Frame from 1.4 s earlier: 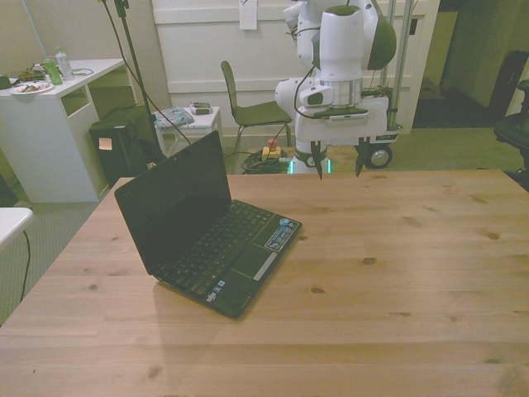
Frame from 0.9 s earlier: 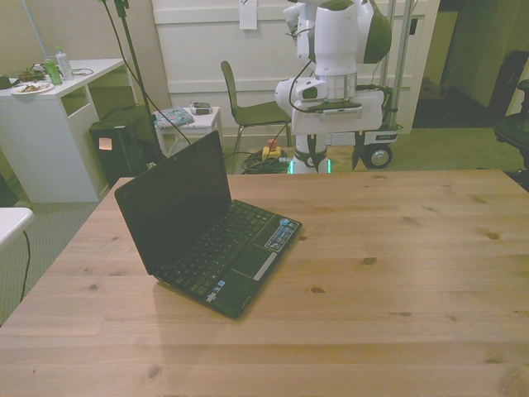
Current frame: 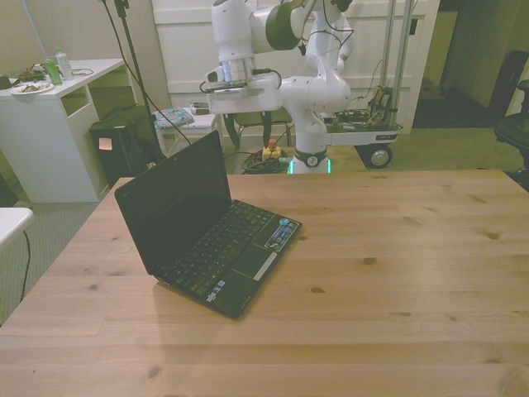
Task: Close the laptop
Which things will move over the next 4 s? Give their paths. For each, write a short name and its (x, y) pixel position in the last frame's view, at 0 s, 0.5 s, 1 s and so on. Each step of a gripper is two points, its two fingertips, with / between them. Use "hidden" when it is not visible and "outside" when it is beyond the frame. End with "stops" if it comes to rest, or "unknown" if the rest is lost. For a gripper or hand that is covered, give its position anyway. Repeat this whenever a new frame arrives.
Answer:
black laptop: (206, 228) (206, 228) (206, 228) (206, 228) (206, 228) (207, 229) (218, 236) (227, 248) (229, 259)
robot gripper: (237, 150)/(266, 147) (197, 148)/(223, 146) (156, 147)/(179, 145) (117, 153)/(142, 151) (124, 159)/(147, 157) (144, 174)/(158, 172) (182, 193)/(188, 192) (211, 222)/(215, 221) (225, 251)/(229, 250)

